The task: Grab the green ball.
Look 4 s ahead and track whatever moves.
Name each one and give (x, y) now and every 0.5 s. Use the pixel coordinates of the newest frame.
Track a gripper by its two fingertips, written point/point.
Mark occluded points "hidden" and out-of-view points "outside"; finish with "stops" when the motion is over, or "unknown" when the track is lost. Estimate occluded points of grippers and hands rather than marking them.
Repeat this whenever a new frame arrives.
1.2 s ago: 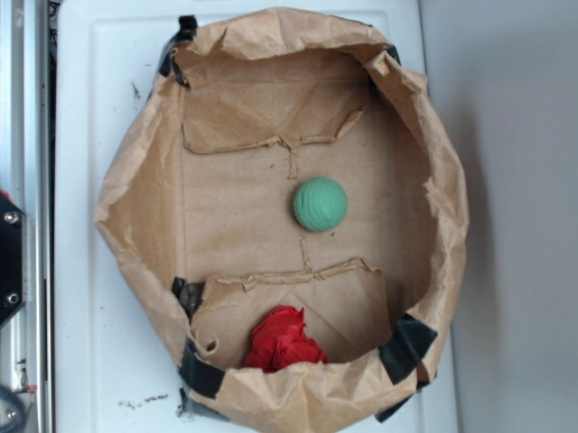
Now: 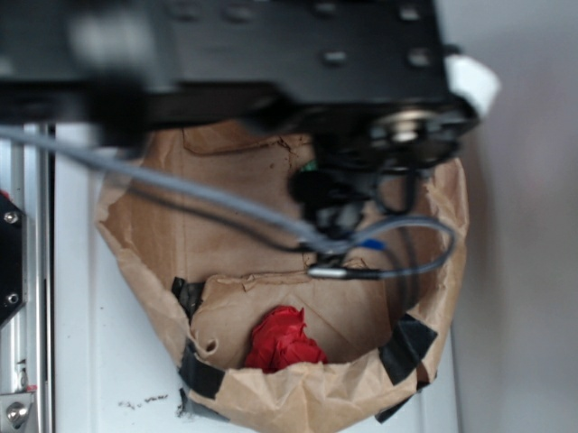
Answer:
black robot gripper: (332, 224)/(341, 122) (368, 226)/(375, 114) (357, 226)/(379, 113) (326, 253)/(349, 139) (314, 257)/(338, 152) (312, 242)/(333, 163) (311, 226)/(325, 171) (292, 229)/(305, 173) (258, 215)/(271, 152)

